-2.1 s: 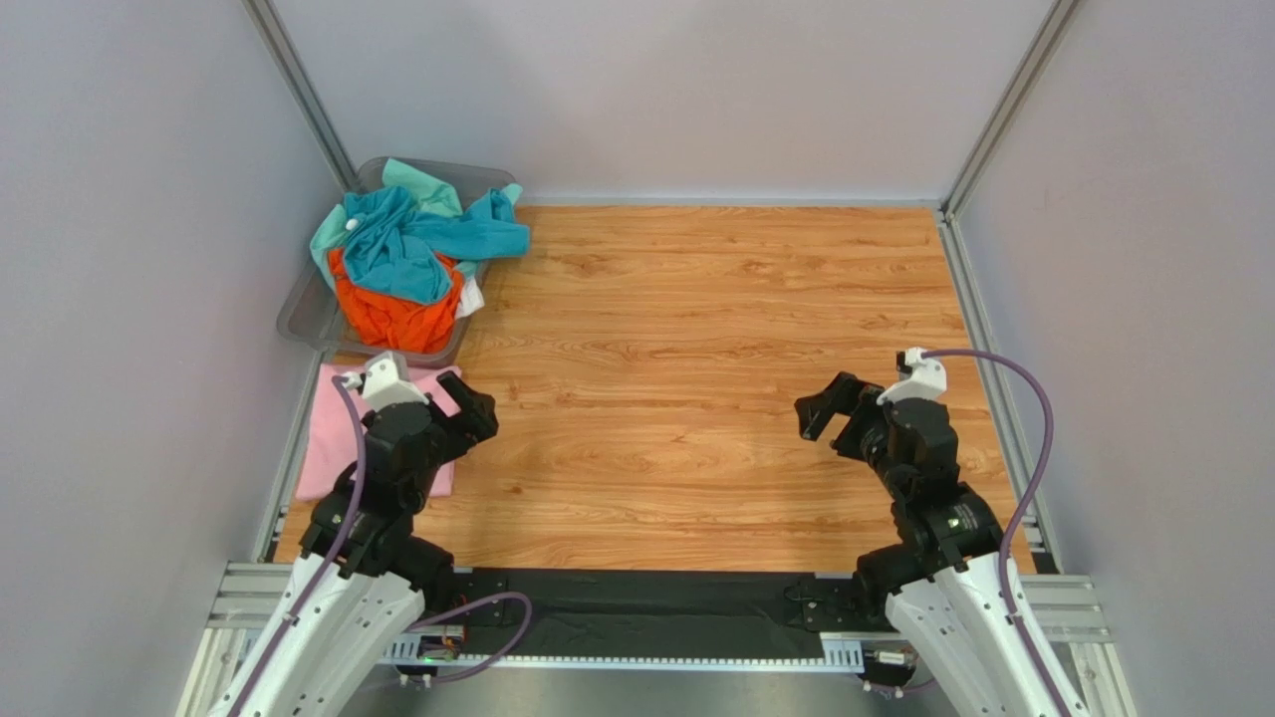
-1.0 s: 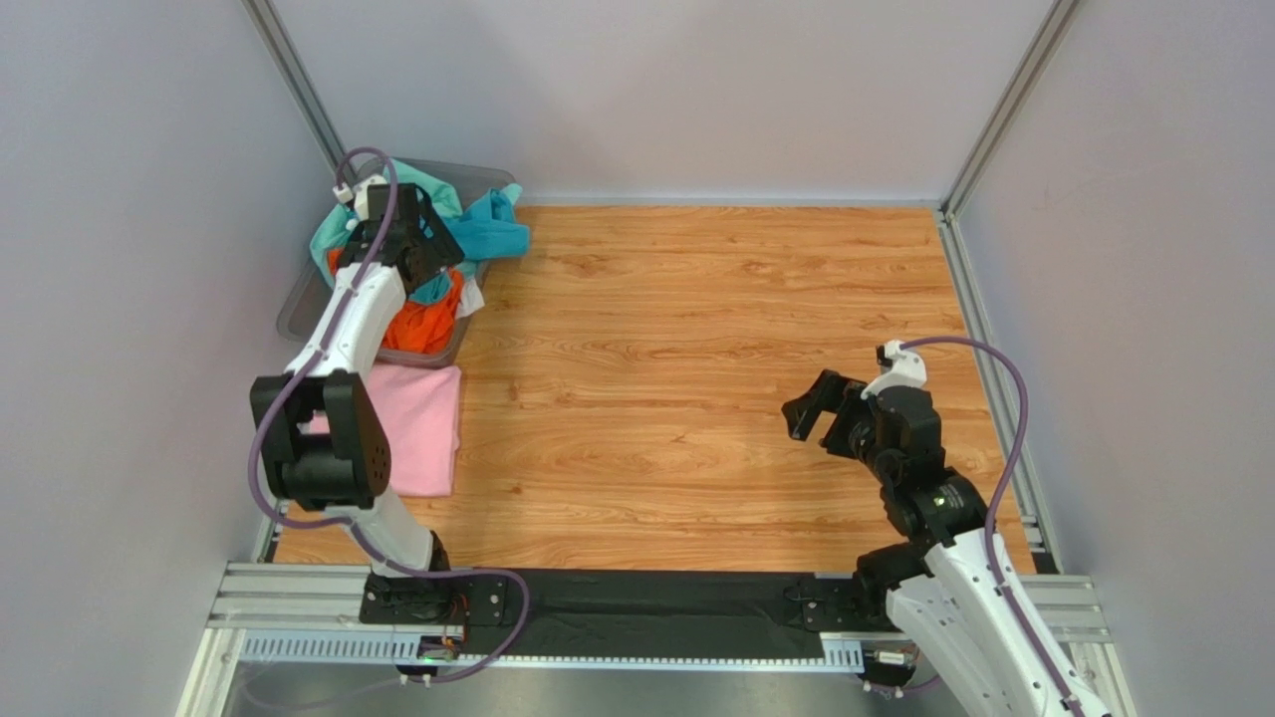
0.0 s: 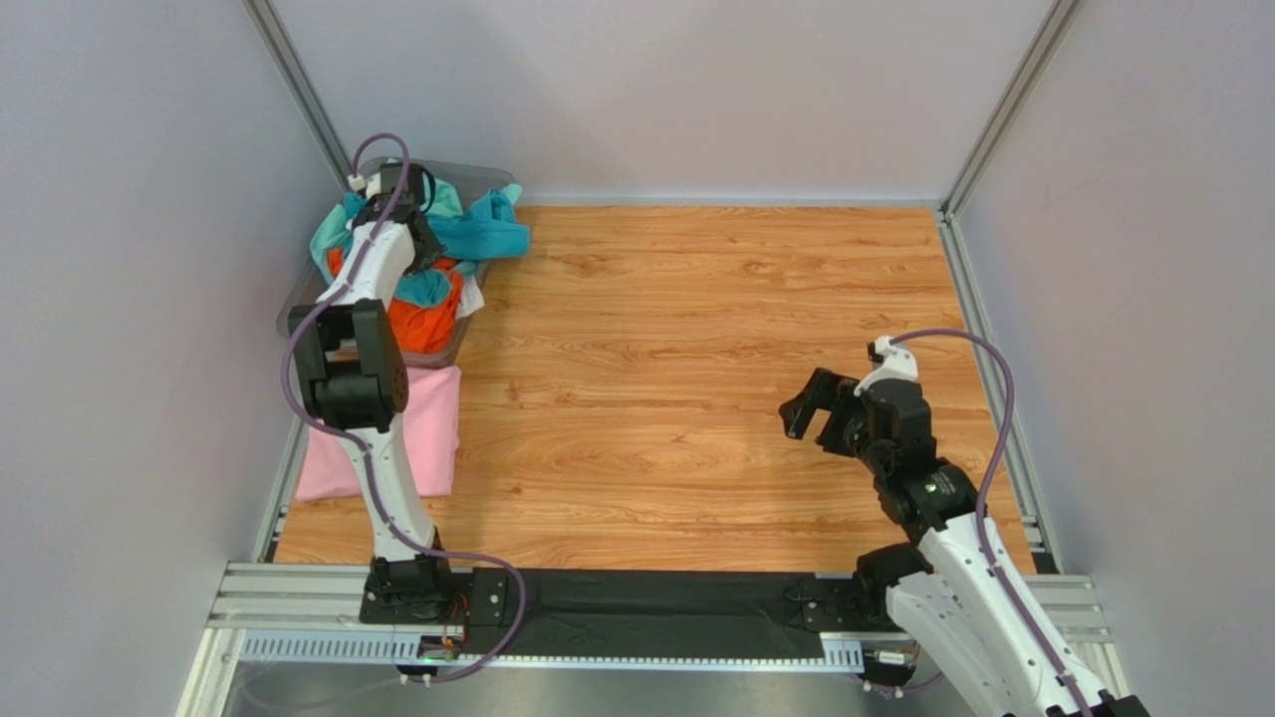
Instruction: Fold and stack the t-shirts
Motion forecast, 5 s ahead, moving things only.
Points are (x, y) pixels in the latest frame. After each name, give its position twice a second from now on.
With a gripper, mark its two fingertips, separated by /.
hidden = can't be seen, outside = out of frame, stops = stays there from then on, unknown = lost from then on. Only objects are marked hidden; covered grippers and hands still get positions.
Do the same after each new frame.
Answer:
orange t-shirt: (398, 309) (422, 285) (501, 266) (453, 258) (458, 276) (458, 286) (458, 289) (457, 288) (448, 276) (459, 250) (642, 314)
teal t-shirt: (420, 239) (438, 231) (424, 265) (449, 282) (450, 285) (450, 285) (450, 285) (450, 285) (447, 284) (422, 277) (422, 277)
robot's left gripper: (422, 266)/(422, 266) (411, 193)/(411, 193) (408, 153)/(408, 153) (380, 126)/(380, 126) (386, 173)/(386, 173) (371, 234)/(422, 208) (400, 282)/(452, 255) (412, 310)/(439, 293) (422, 245)/(422, 245) (442, 155)/(442, 155) (653, 210)/(653, 210)
robot's right gripper: (784, 407)/(836, 420) (786, 404)/(837, 416) (790, 401)/(841, 412) (790, 403)/(841, 415) (788, 406)/(840, 419) (785, 409)/(837, 421) (778, 410)/(829, 421) (779, 409)/(830, 420) (779, 409)/(830, 420) (780, 408)/(831, 418) (813, 398)/(866, 416)

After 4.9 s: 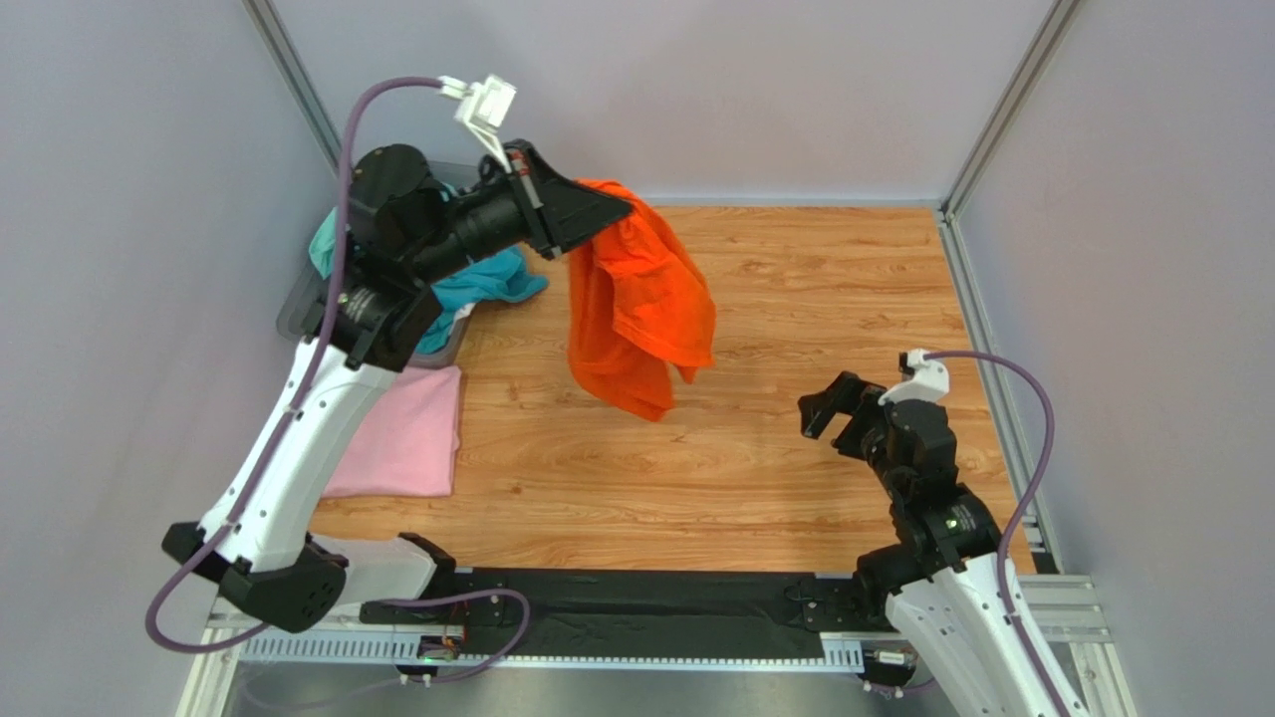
orange t-shirt: (637, 303) (679, 407) (679, 412) (679, 414) (679, 414) (679, 414) (664, 416) (658, 418) (655, 418) (655, 409) (664, 334)
robot's left gripper: (628, 201)/(628, 201) (574, 315)/(601, 308) (542, 406)/(592, 396) (617, 397)/(665, 402) (626, 406)/(632, 407) (605, 411)/(605, 411) (514, 417)/(514, 417) (501, 430)/(501, 430) (499, 432)/(499, 432) (495, 428)/(495, 428) (473, 308)/(473, 308)
robot's right gripper: (803, 399)/(856, 415) (848, 401)/(898, 430) (809, 413)/(861, 434) (796, 414)/(847, 432) (795, 412)/(846, 429) (795, 412)/(846, 429) (761, 415)/(808, 425) (678, 362)/(723, 371) (666, 346)/(701, 358) (689, 348)/(690, 348) (768, 237)/(769, 237)

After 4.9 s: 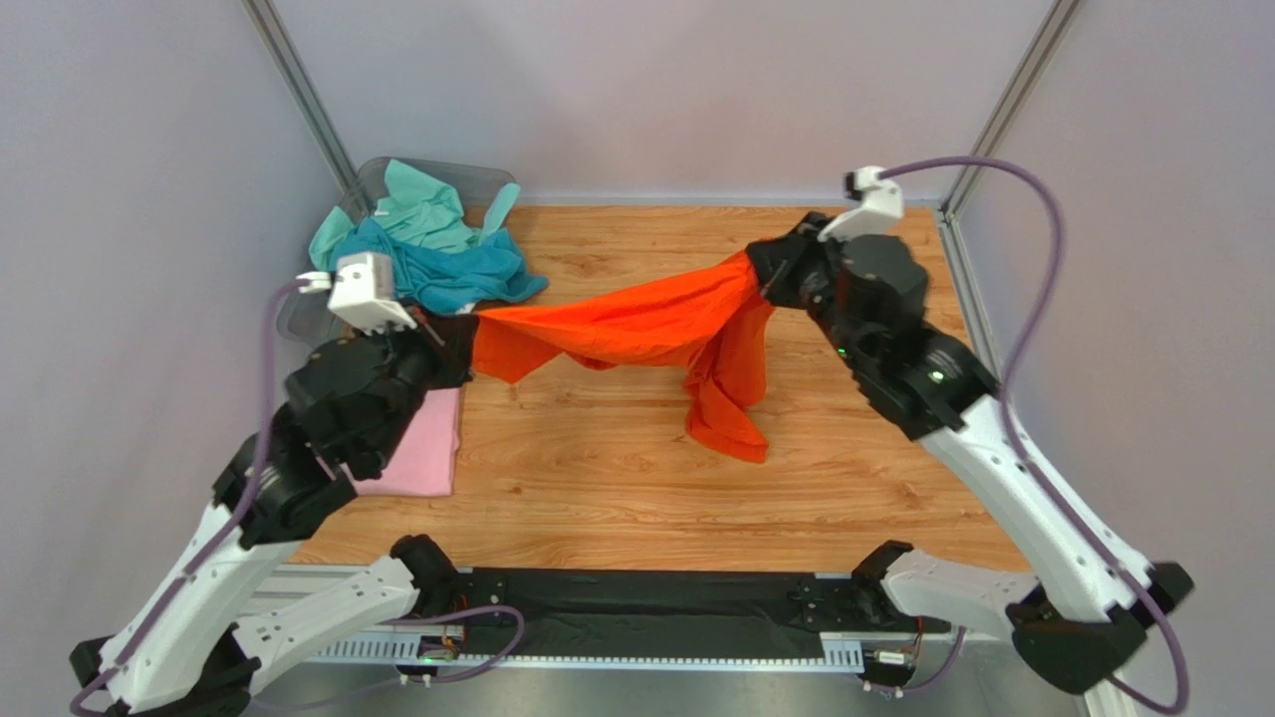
orange t-shirt: (663, 339) (672, 305) (695, 284) (658, 216) (632, 349) (630, 367) stops
robot's left gripper: (477, 314)/(477, 314) (443, 241)/(443, 241) (503, 111)/(503, 111) (449, 176)/(449, 176) (451, 410)/(457, 408) (438, 421)/(492, 395) (504, 420)/(555, 404) (516, 430)/(566, 416) (518, 441)/(569, 428) (518, 430)/(569, 418) (517, 445)/(568, 433)
robot's right gripper: (756, 245)/(757, 245) (882, 198)/(883, 198) (824, 95)/(825, 95) (835, 125)/(836, 125) (693, 429)/(730, 417) (708, 420)/(765, 413) (754, 448)/(796, 453) (772, 449)/(774, 449) (858, 442)/(869, 446) (778, 445)/(816, 459) (753, 449)/(786, 463)

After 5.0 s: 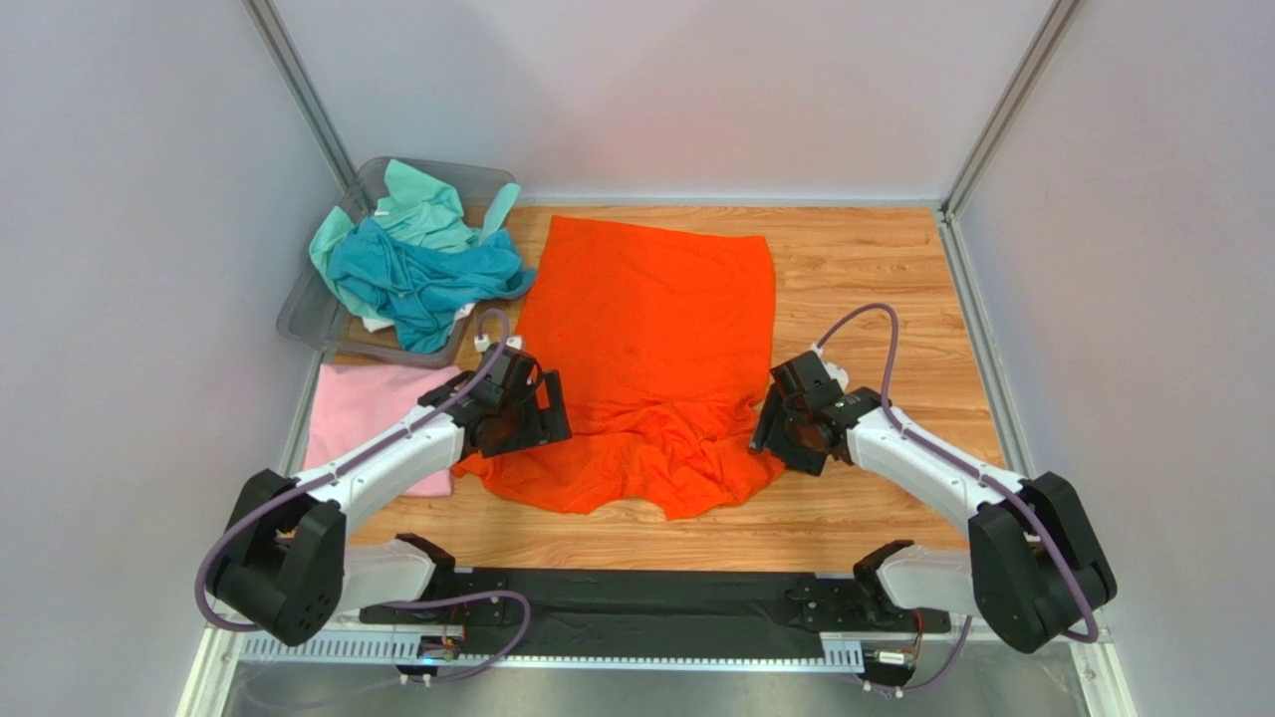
orange t-shirt: (635, 370) (635, 370) (642, 381) (643, 382) (645, 381) (656, 381) (679, 391) (699, 406) (701, 408) (701, 407) (705, 390)
robot's left gripper: (517, 445)/(568, 433) (514, 454)/(565, 443) (509, 458)/(561, 446) (505, 450)/(558, 439) (511, 456)/(563, 446) (527, 465)/(577, 456) (656, 530)/(701, 539) (673, 489)/(719, 517) (591, 358)/(643, 358) (574, 367)/(623, 363) (596, 422)/(645, 415)
robot's right gripper: (753, 449)/(786, 463) (771, 462)/(772, 463) (784, 523)/(790, 526) (752, 475)/(809, 497) (729, 443)/(782, 462) (749, 389)/(798, 412) (780, 347)/(828, 369) (807, 320)/(860, 344) (759, 448)/(815, 465) (766, 444)/(820, 463) (772, 351)/(823, 367)

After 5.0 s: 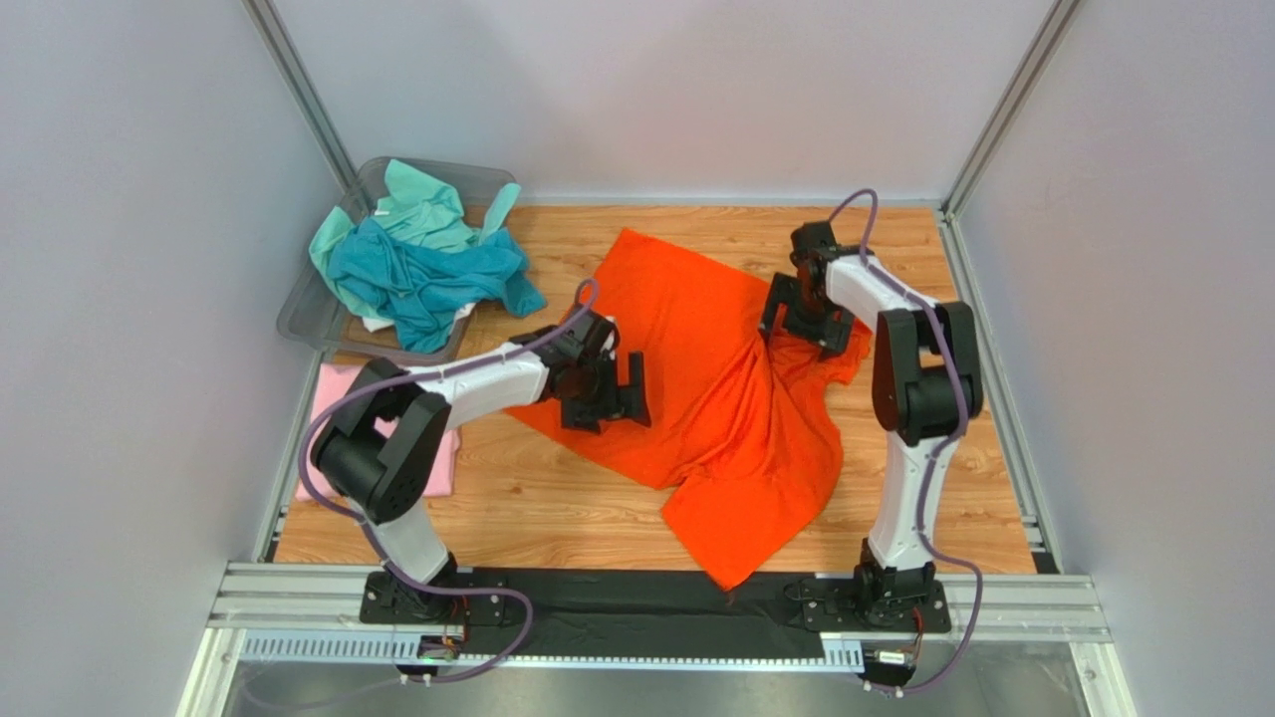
orange t-shirt: (705, 388) (700, 364) (699, 363) (699, 363) (699, 363) (699, 363) (700, 363) (701, 365) (696, 388) (692, 384) (695, 365)
robot's left gripper: (601, 429)/(649, 423) (610, 410)/(662, 402) (499, 479)/(553, 461) (485, 486)/(521, 468) (517, 463)/(518, 463) (515, 463)/(515, 463) (509, 461)/(509, 461) (507, 462)/(507, 462) (496, 478)/(496, 478) (496, 471)/(496, 471) (503, 419)/(503, 419)
robot's right gripper: (771, 342)/(821, 358) (765, 278)/(814, 285) (819, 328)/(874, 353) (805, 400)/(858, 424) (808, 404)/(862, 428) (782, 468)/(839, 487) (789, 510)/(834, 526) (802, 525)/(803, 525) (785, 571)/(786, 572) (800, 507)/(801, 507) (804, 415)/(805, 415)

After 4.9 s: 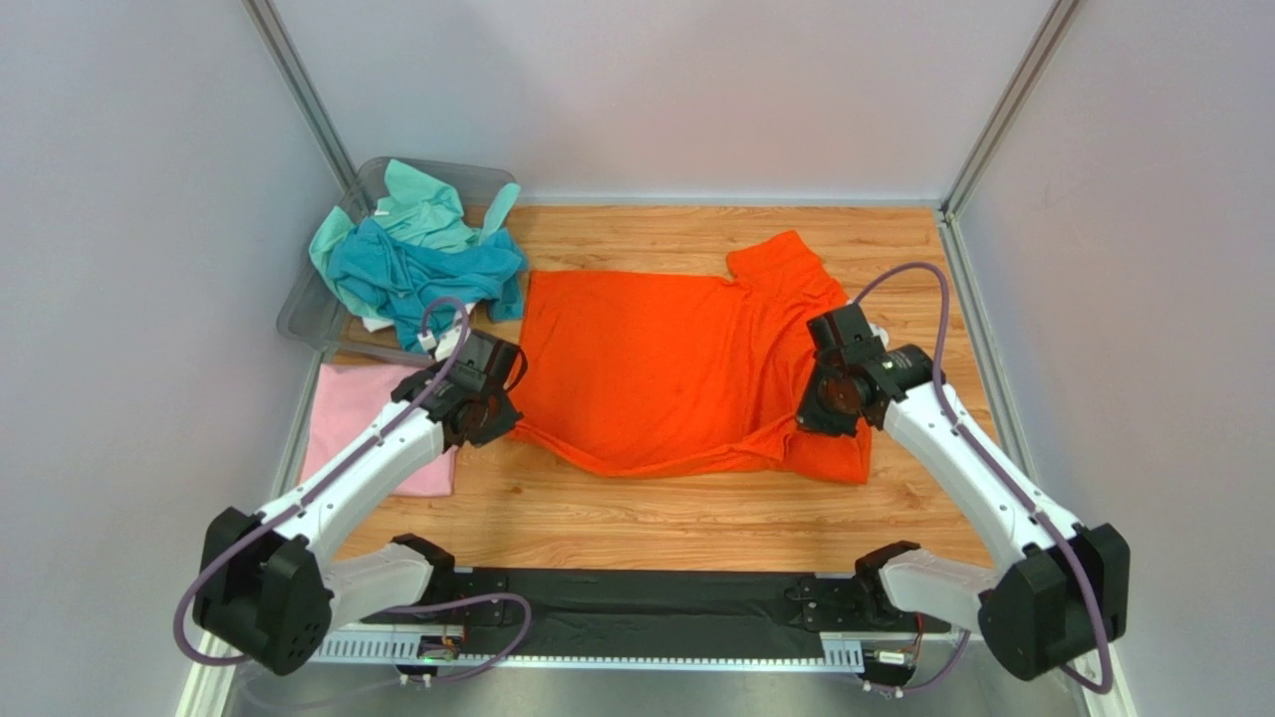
orange t-shirt: (695, 366) (693, 357) (693, 355) (693, 354) (693, 354) (693, 354) (699, 373) (698, 404) stops
robot's left gripper: (503, 426)/(503, 426) (508, 386)/(508, 386) (489, 381)/(537, 356) (522, 395)/(572, 373) (525, 398)/(574, 378) (532, 398)/(581, 380) (525, 434)/(574, 416) (514, 484)/(564, 464) (519, 364)/(571, 345) (530, 321)/(569, 307) (521, 326)/(555, 314)
robot's right gripper: (806, 426)/(806, 426) (803, 376)/(804, 376) (768, 340)/(820, 358) (738, 367)/(786, 385) (707, 324)/(752, 342) (774, 369)/(821, 394) (800, 418)/(844, 450) (810, 446)/(854, 484) (827, 405)/(875, 439) stops

